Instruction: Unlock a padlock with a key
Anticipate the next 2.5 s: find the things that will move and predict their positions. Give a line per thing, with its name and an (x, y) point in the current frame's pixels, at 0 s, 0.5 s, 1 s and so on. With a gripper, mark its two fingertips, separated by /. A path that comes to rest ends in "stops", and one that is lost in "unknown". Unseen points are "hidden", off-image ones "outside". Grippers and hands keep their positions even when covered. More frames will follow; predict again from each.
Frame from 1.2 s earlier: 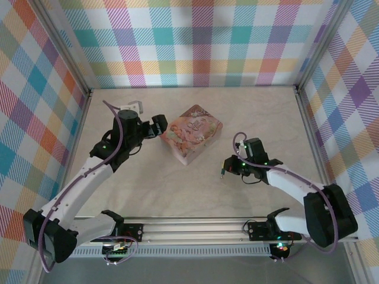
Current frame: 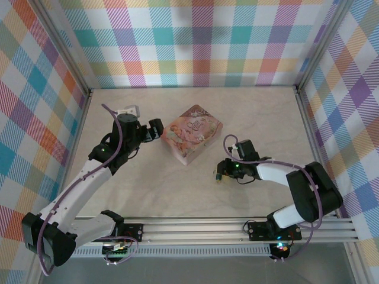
robot's left gripper: (135, 125)/(156, 121) (121, 125)/(144, 120) (106, 137)/(130, 131) (108, 140)/(131, 136) (114, 140)/(135, 137) (117, 140)/(137, 138)
robot's right gripper: (218, 169)/(221, 170) (224, 150)/(237, 150) (247, 138)/(268, 140) (254, 140)/(275, 141) (255, 139)/(275, 140) (254, 134)/(274, 135)

